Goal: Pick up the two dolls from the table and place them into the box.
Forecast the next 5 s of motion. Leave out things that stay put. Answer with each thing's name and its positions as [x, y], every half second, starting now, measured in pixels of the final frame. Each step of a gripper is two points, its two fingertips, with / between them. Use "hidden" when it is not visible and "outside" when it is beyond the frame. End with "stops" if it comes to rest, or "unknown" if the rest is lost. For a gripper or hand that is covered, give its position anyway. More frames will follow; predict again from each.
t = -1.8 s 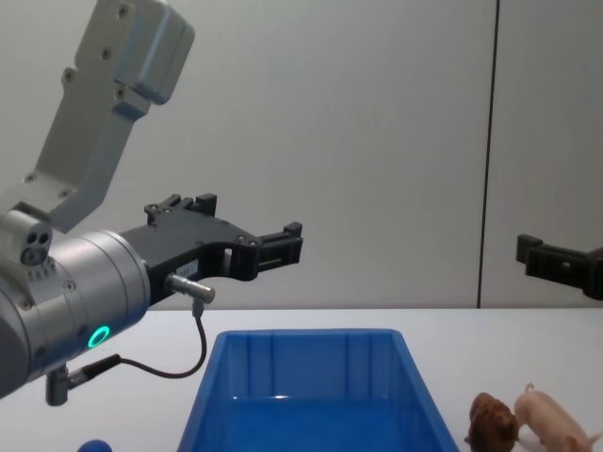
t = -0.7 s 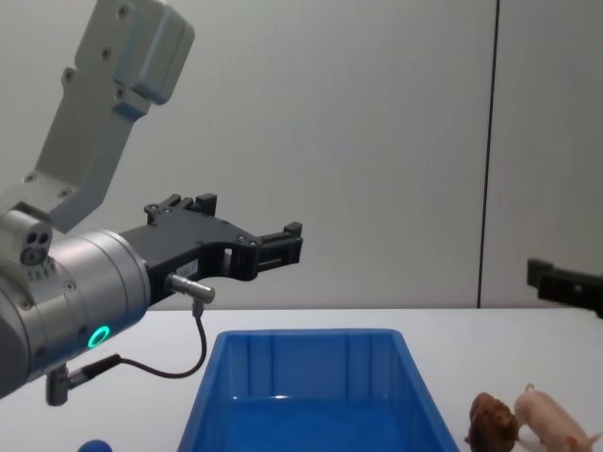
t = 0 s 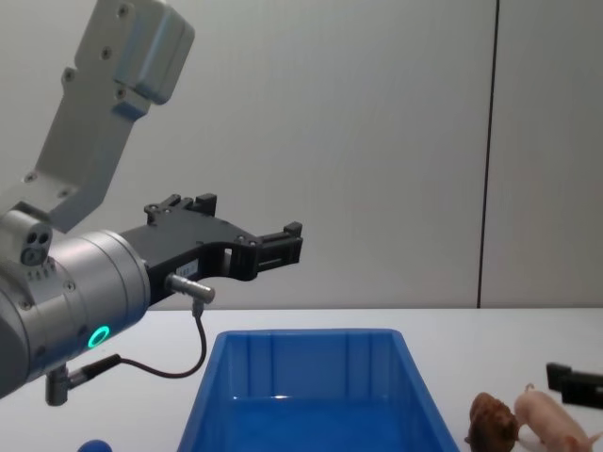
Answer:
pink toy pig: [553, 425] [553, 425] [553, 425] [549, 413] [527, 357] [505, 301] [474, 270] [406, 341] [350, 400] [345, 413] [341, 421]
robot's right gripper: [551, 379]/outside [539, 423]/outside outside/[601, 427] outside/[585, 443] [541, 444]/[567, 435] [528, 362]/[554, 353] [457, 265]/[482, 255] [367, 268]/[390, 259] [325, 298]/[372, 280] [364, 283]/[428, 264] [425, 309]/[492, 288]

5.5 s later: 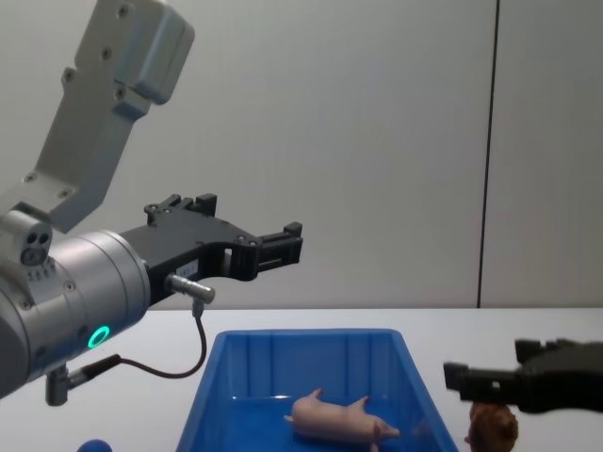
pink toy pig: [341, 421] [341, 421] [341, 421] [341, 421] [341, 421] [341, 421] [325, 420] [309, 420] stops
brown toy lion: [492, 427] [492, 427] [492, 427] [484, 416] [467, 344] [448, 257] [393, 347] [369, 429] [365, 435] stops
robot's left gripper: [212, 207]/[292, 236] [212, 207]/[292, 236] [212, 207]/[292, 236] [212, 207]/[292, 236] [212, 207]/[292, 236] [212, 207]/[292, 236] [212, 207]/[292, 236] [212, 207]/[292, 236] [212, 207]/[292, 236] [206, 209]/[287, 239] [145, 240]/[227, 272]
robot's right gripper: [447, 375]/[513, 352] [460, 419]/[527, 393] [462, 431]/[522, 407] [461, 426]/[493, 414] [462, 368]/[492, 357] [425, 256]/[455, 246] [361, 254]/[396, 244] [341, 276]/[405, 258] [416, 278]/[480, 259] [456, 286]/[520, 265] [469, 288]/[533, 267]

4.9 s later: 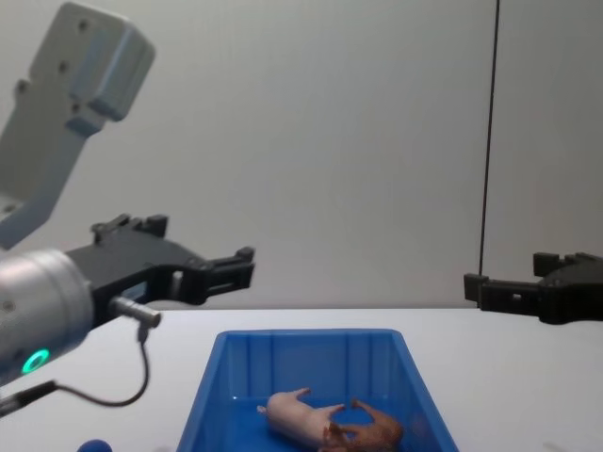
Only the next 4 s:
blue round-headed toy: [94, 450] [94, 450] [94, 450] [94, 450] [94, 450] [95, 450] [100, 442] [157, 355] [256, 409]
robot's left gripper: [160, 230]/[241, 262] [96, 290]/[182, 321] [65, 356]/[151, 385] [44, 411]/[132, 439] [54, 444]/outside outside outside [143, 343]/[173, 352] [254, 285]/[299, 300]

